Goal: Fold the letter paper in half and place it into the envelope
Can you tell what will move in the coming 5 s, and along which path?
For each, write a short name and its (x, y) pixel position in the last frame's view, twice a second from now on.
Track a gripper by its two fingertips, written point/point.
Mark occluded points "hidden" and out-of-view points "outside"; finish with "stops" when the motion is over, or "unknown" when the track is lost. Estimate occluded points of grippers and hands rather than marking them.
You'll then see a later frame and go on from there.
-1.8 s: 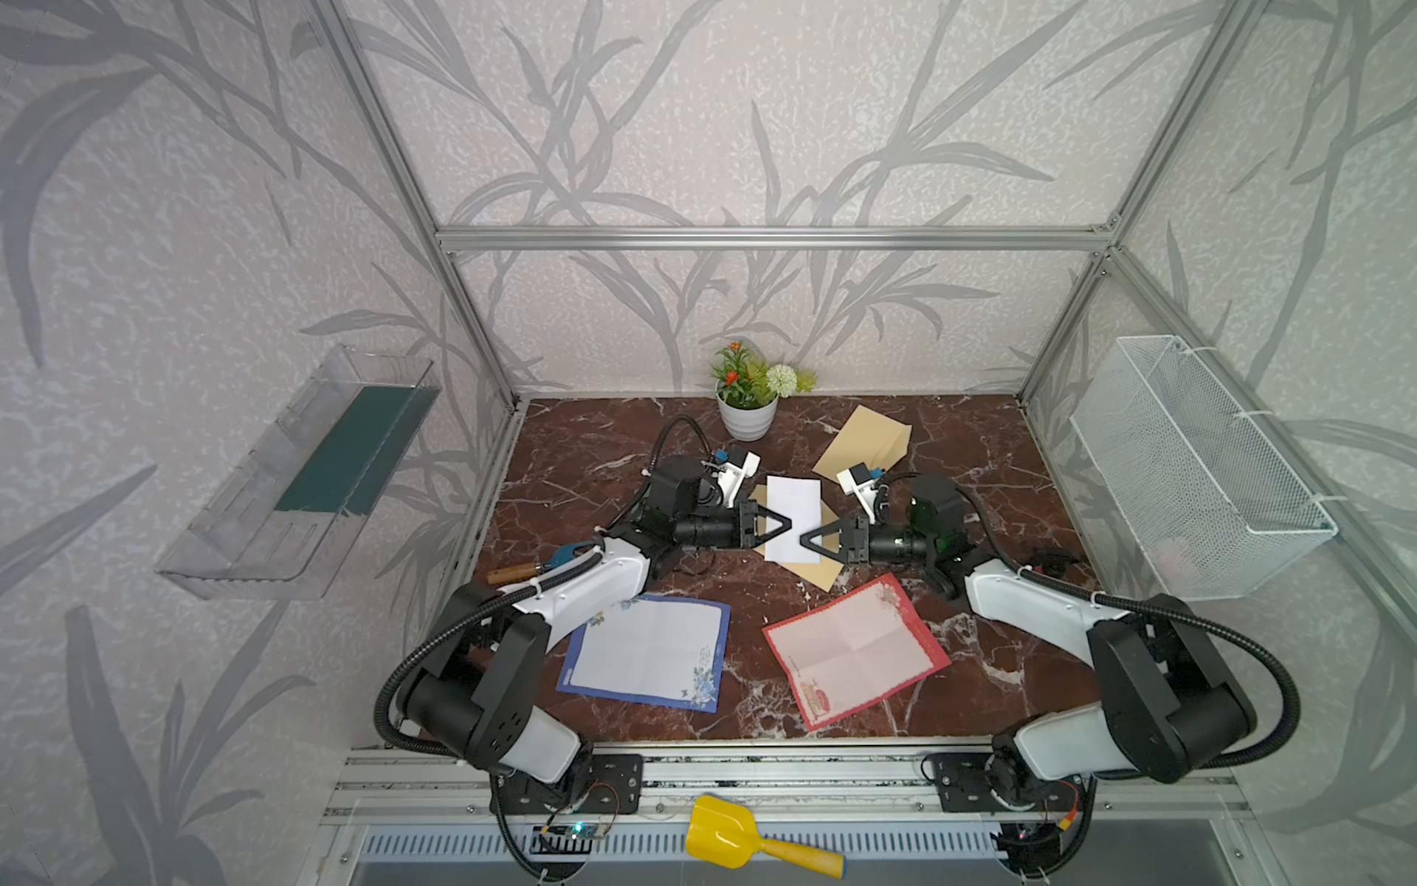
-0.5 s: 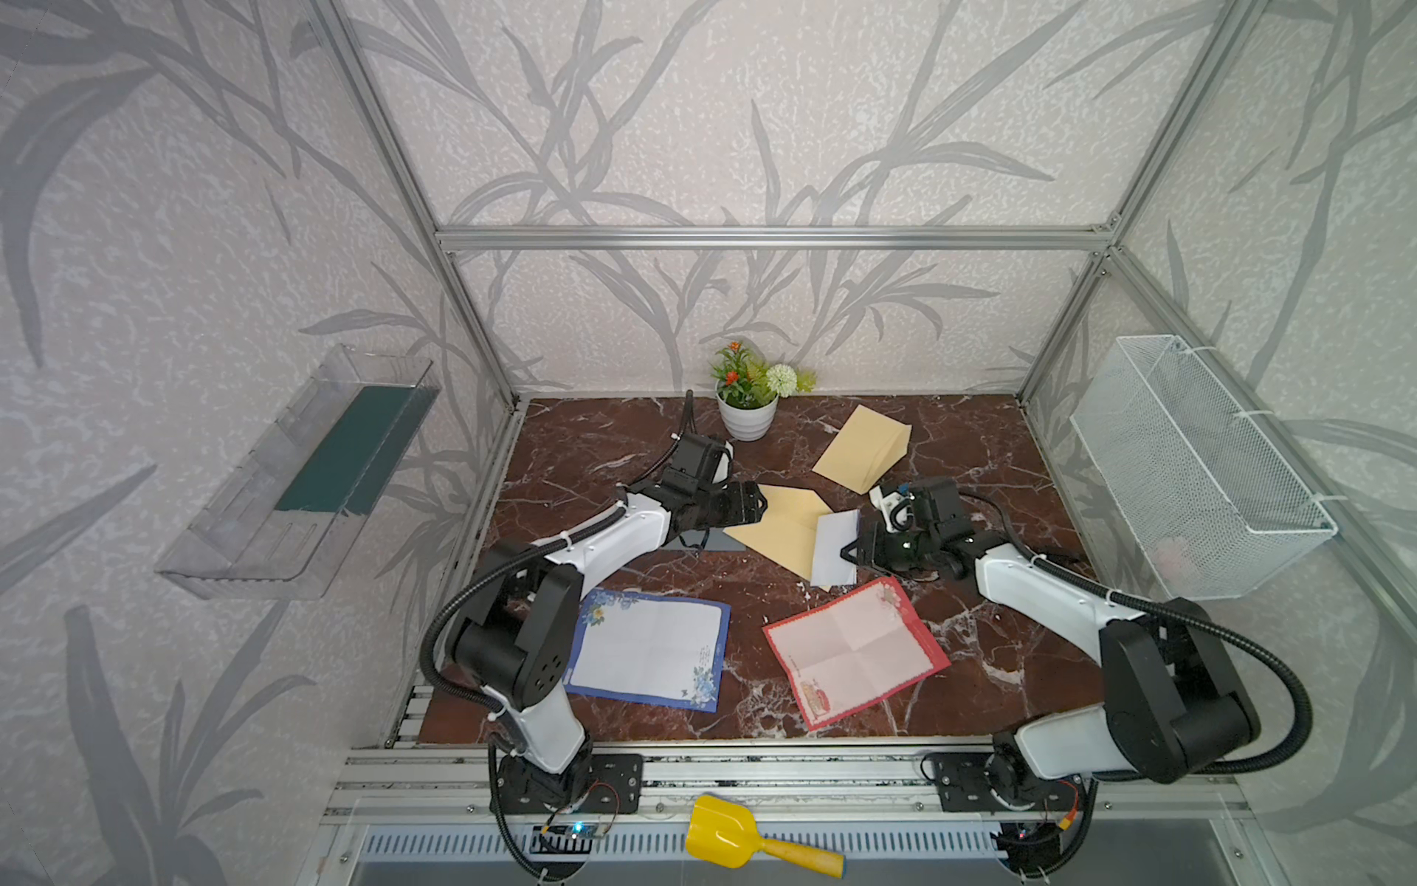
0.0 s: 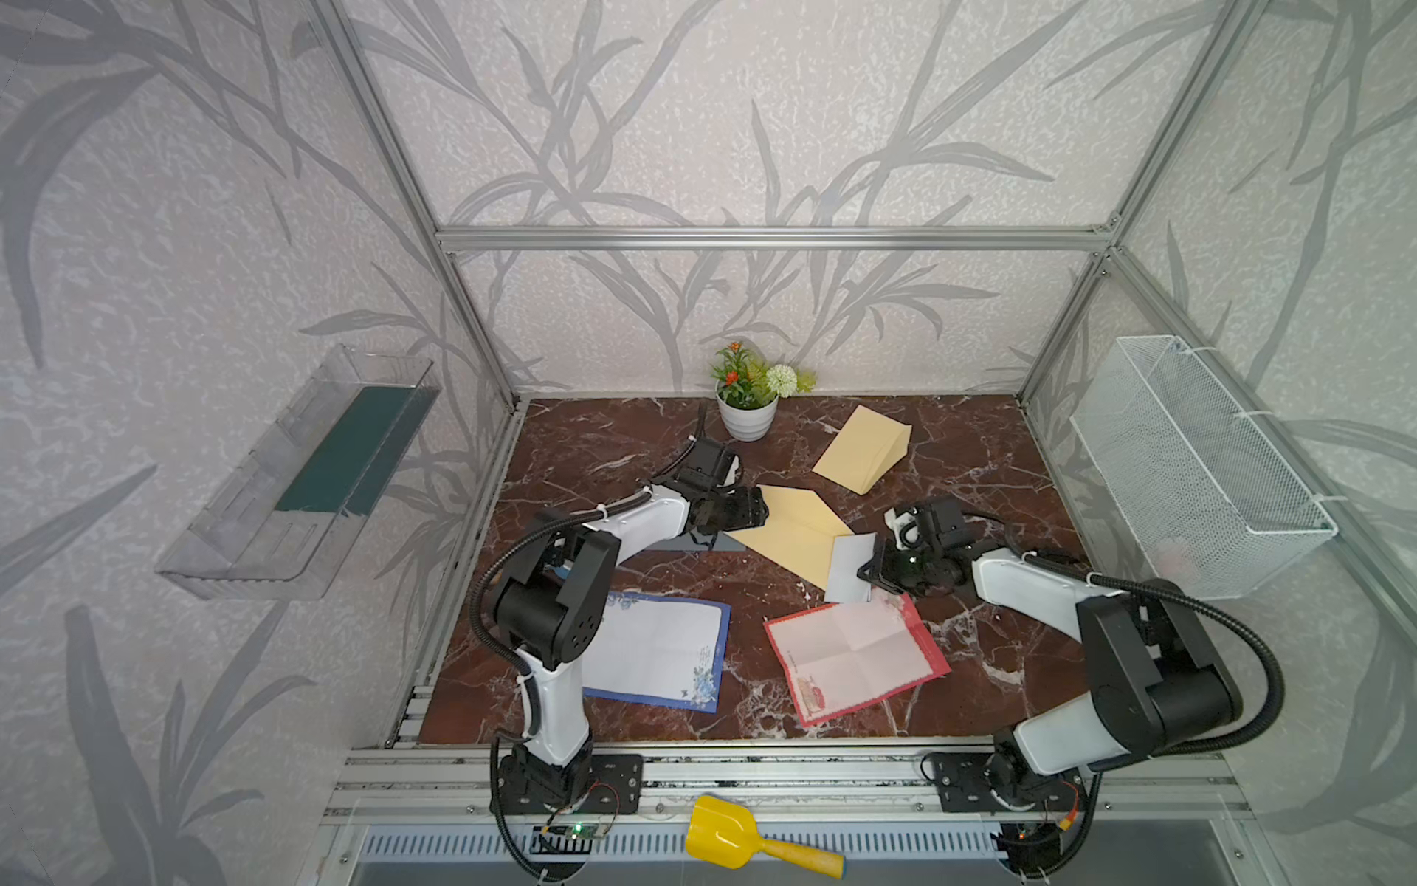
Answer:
white folded letter paper: (850, 567) (850, 554) (845, 529) (845, 532) (841, 544) stops
robot's left gripper: (733, 518)/(767, 513) (739, 530)/(772, 523) (749, 537)/(781, 531) (728, 513)/(762, 506) (729, 522)/(761, 515) (742, 529)/(773, 522) (755, 444)/(783, 451) (760, 471)/(782, 482) (767, 466)/(789, 478) (767, 469)/(788, 481) (771, 477)/(788, 488)
robot's right gripper: (858, 573)/(859, 574) (859, 560)/(860, 561) (850, 534)/(851, 534) (853, 536)/(853, 536) (851, 553)/(852, 554) (846, 523)/(847, 524) (848, 544)/(849, 544) stops

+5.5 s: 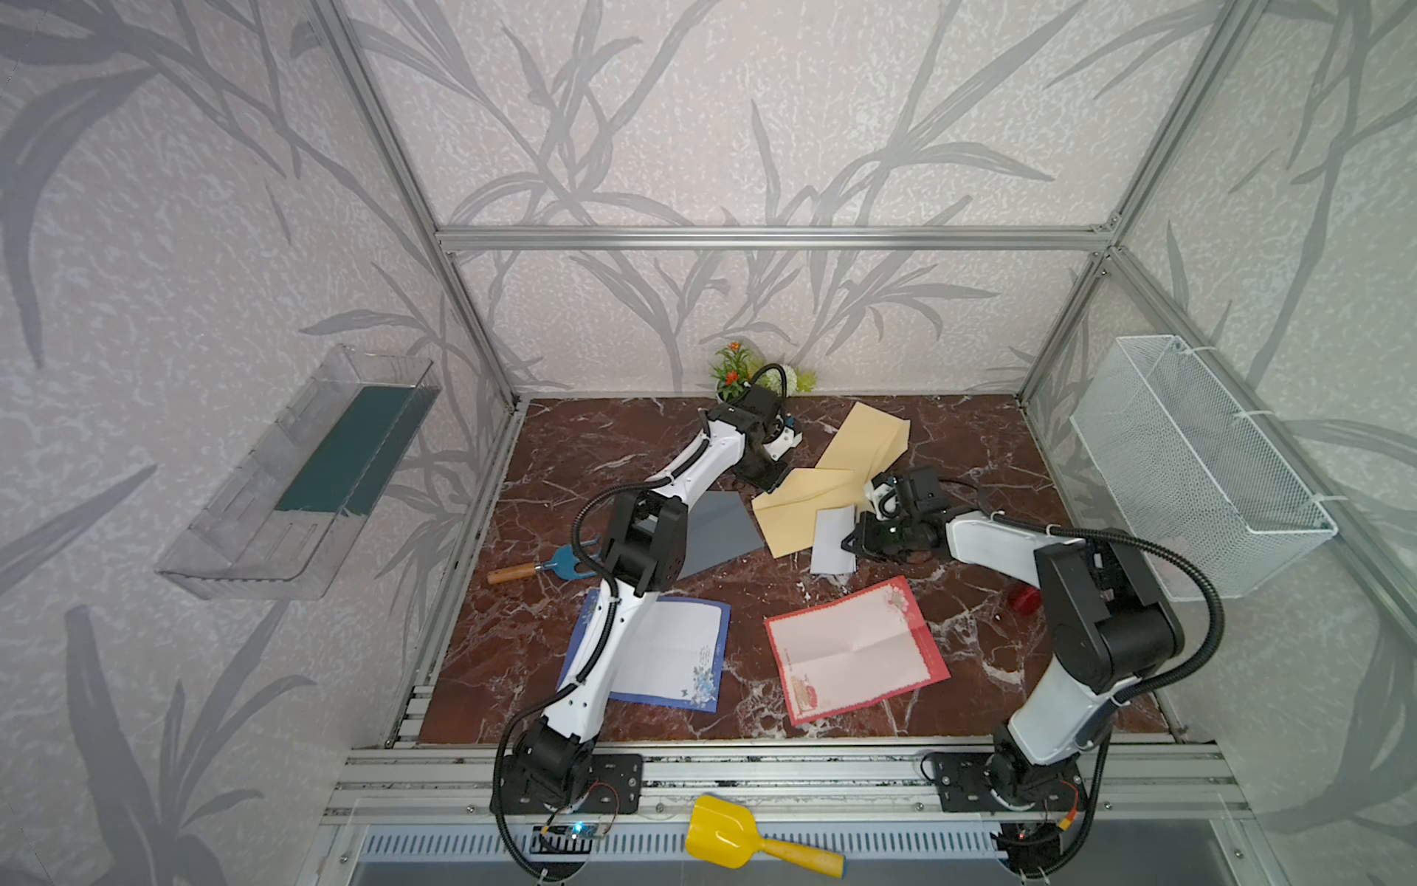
white folded letter paper: (835, 540) (832, 535) (830, 530) (827, 528) (826, 528) (824, 529) (824, 529) (826, 520) (856, 507) (860, 514) (837, 534)
robot's left gripper: (775, 486)/(776, 487) (771, 476)/(771, 476) (744, 493)/(745, 493) (719, 508)/(739, 512) (731, 492)/(749, 495) (734, 501)/(747, 503) (735, 513)/(745, 515) (743, 511)/(743, 511) (764, 483)/(765, 484) (771, 491)/(771, 492) (772, 515)/(772, 516)
robot's right gripper: (843, 544)/(844, 545) (841, 538)/(842, 539) (839, 533)/(840, 533) (833, 531)/(834, 532) (832, 531)/(833, 532) (831, 533)/(832, 533) (830, 534)/(831, 535) (830, 528)/(830, 529) (862, 496)/(864, 496) (884, 546)/(885, 545) (871, 555)/(872, 554)

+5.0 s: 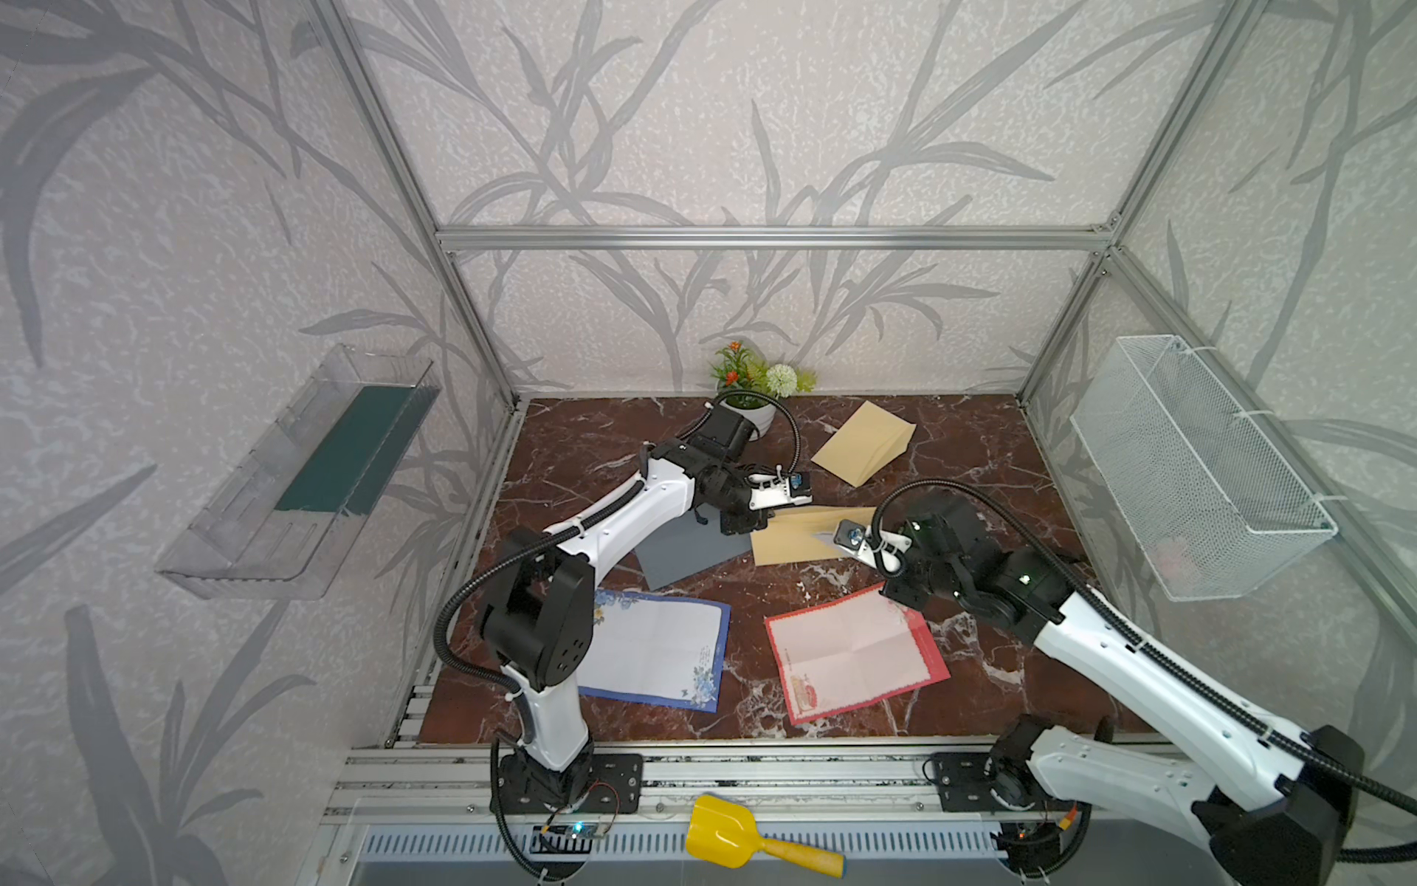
white folded letter paper: (837, 534) (819, 537) (807, 538) (806, 538) (805, 538) (801, 540) hidden hidden hidden hidden hidden
robot's right gripper: (871, 555)/(871, 554) (841, 538)/(841, 536) (837, 528)/(837, 527) (839, 529)/(839, 528) (838, 536)/(838, 534) (836, 547)/(836, 546) (830, 541)/(831, 537) stops

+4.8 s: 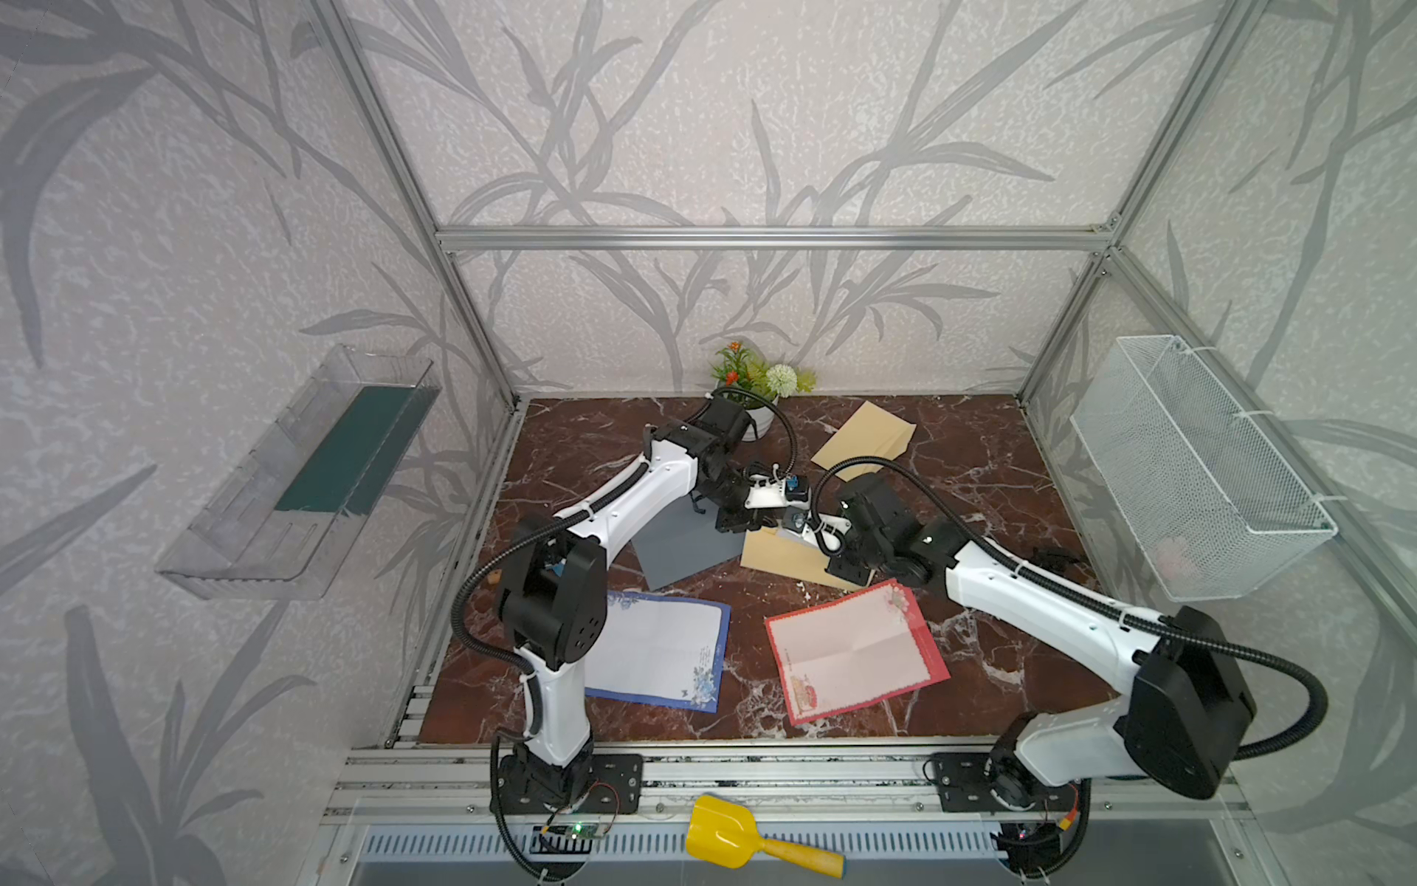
white folded letter paper: hidden hidden hidden hidden hidden hidden (805, 490) (790, 463) (781, 500) (784, 521) (786, 525)
tan envelope: (797, 556) (797, 556) (797, 556) (796, 556) (798, 555) (804, 536) (805, 492) (792, 465) (785, 500) (786, 521) (788, 525)
robot's left gripper: (777, 525)/(776, 526) (777, 525)/(777, 526) (778, 526)/(778, 526) (775, 524)/(775, 524) (775, 522)/(775, 523) (779, 505)/(779, 505) (772, 481)/(773, 482) (764, 472)/(765, 472) (754, 513)/(754, 513) (756, 539)/(756, 539) (723, 537)/(756, 527)
robot's right gripper: (825, 540)/(826, 538) (825, 542)/(826, 541) (822, 547)/(823, 544) (814, 548)/(819, 538) (810, 552)/(817, 539) (829, 534)/(853, 506) (865, 485)/(914, 478) (862, 483)/(887, 485) (816, 503)/(831, 502) (796, 526)/(806, 526) (800, 533)/(808, 533)

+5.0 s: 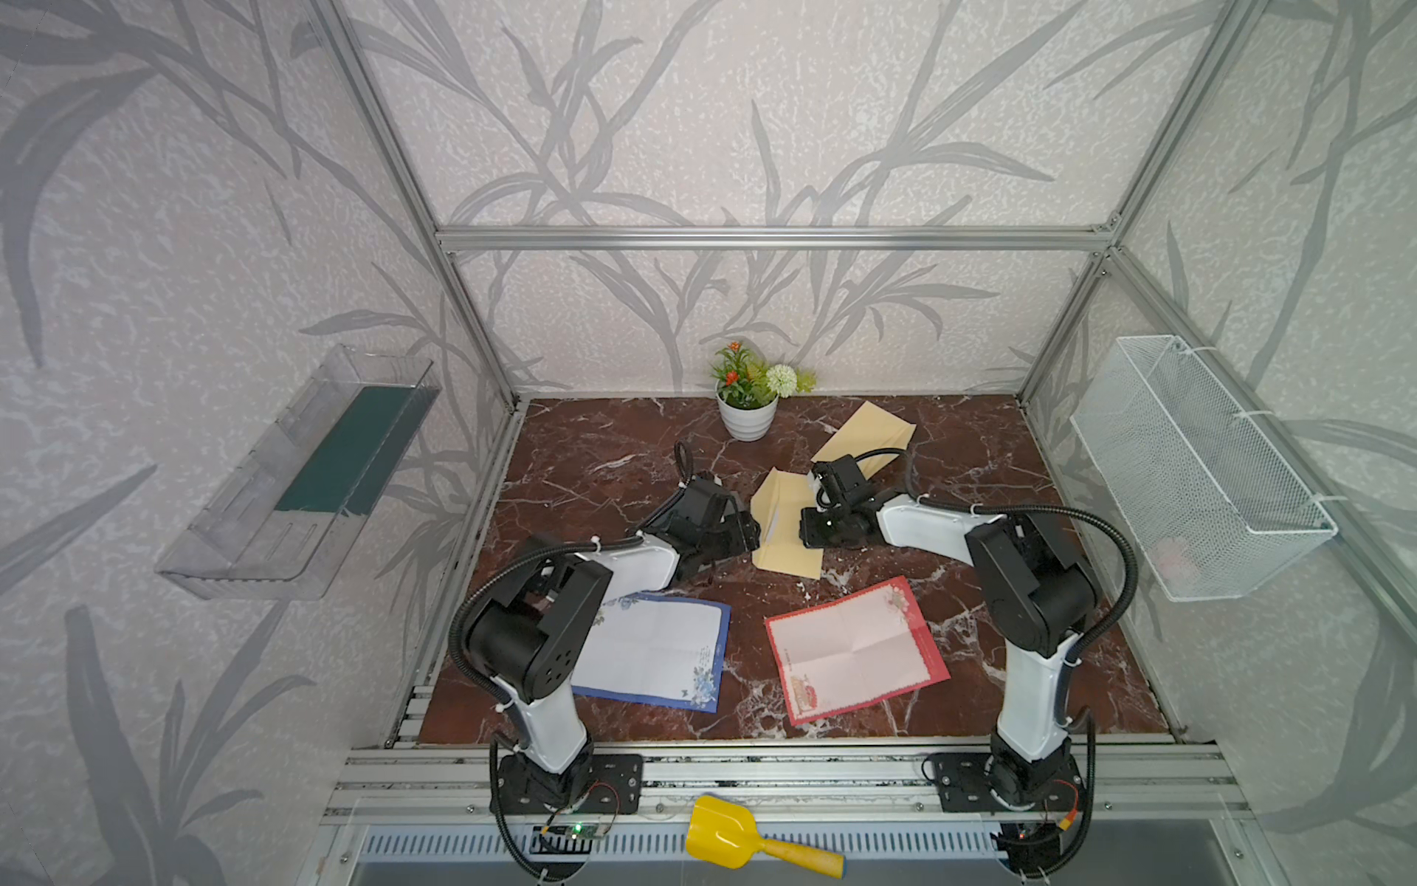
tan envelope: (788, 525) (788, 525) (793, 525) (793, 524) (793, 523) (793, 523) (797, 521) (793, 490) (786, 478) stops
robot's left gripper: (723, 537)/(756, 527) (724, 512)/(737, 508) (756, 512)/(768, 509) (765, 524)/(777, 522) (765, 524)/(777, 521) (767, 523)/(778, 520) (757, 519)/(775, 514) (712, 487)/(746, 480) (659, 528)/(703, 515) (644, 532)/(695, 515) (646, 536)/(695, 520)
robot's right gripper: (800, 533)/(808, 533) (801, 533)/(808, 533) (800, 534)/(807, 534) (801, 529)/(807, 530) (792, 513)/(797, 514) (790, 508)/(795, 509) (798, 512)/(802, 513) (793, 483)/(797, 483) (783, 466)/(794, 465) (799, 468)/(836, 463) (846, 625)/(892, 615)

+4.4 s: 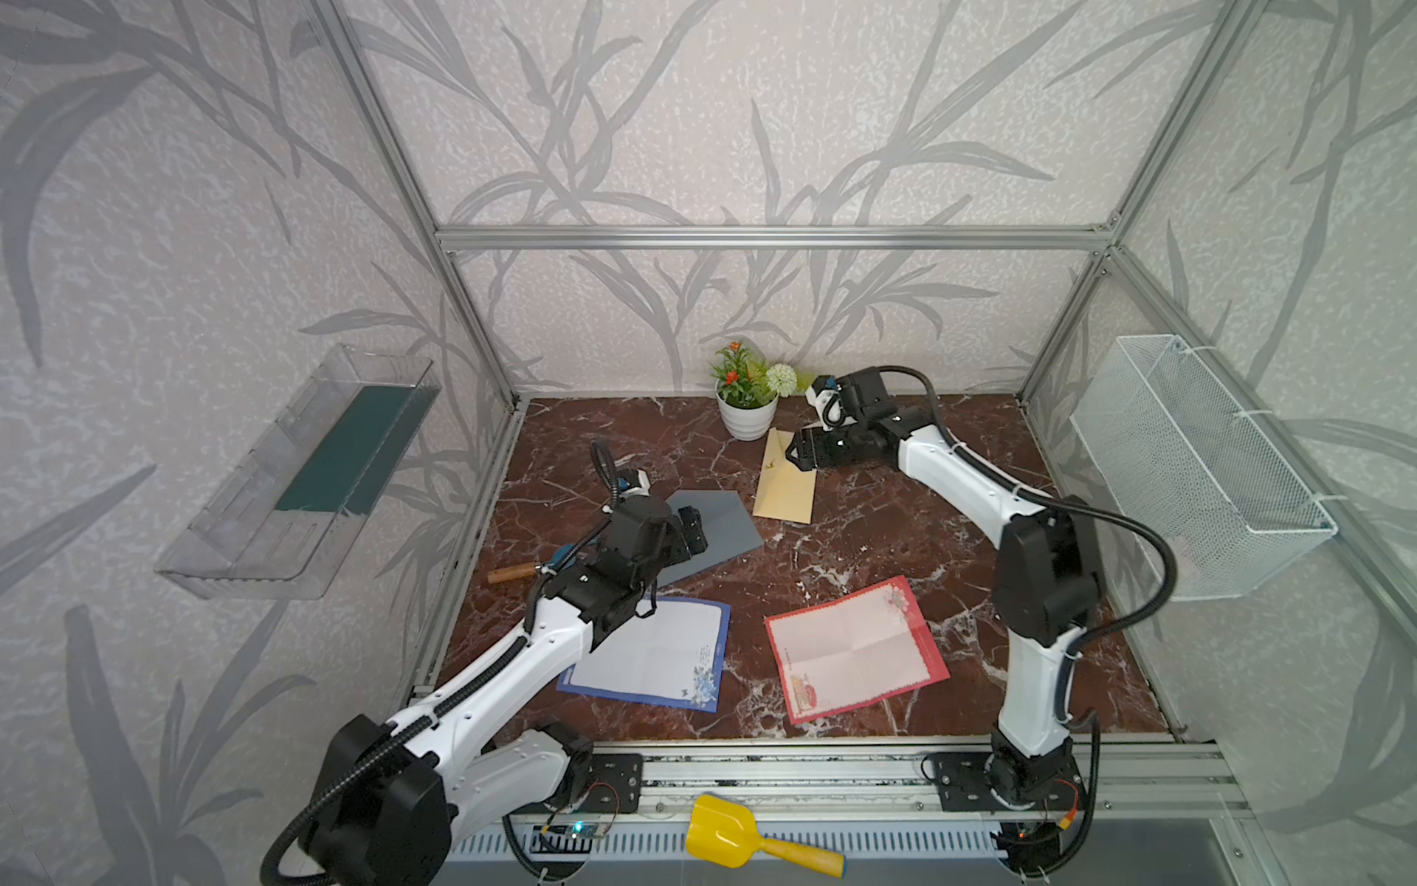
red-bordered letter paper: (857, 651) (857, 652) (857, 653) (852, 641) (837, 576) (830, 558) stops
robot's left gripper: (647, 531)/(696, 514) (645, 533)/(695, 517) (648, 540)/(697, 523) (649, 543)/(697, 526) (663, 550)/(709, 534) (697, 554)/(738, 541) (735, 554)/(772, 545) (743, 543)/(778, 536) (749, 508)/(783, 504) (756, 529)/(784, 526) (768, 544)/(792, 541)
robot's right gripper: (787, 454)/(818, 451) (846, 601)/(891, 592) (841, 650)/(888, 645) (818, 632)/(864, 632) (811, 563)/(854, 573) (807, 550)/(849, 555) (847, 561)/(889, 568) (857, 574)/(898, 583) (858, 569)/(893, 575) (856, 566)/(890, 572) (848, 551)/(880, 557)

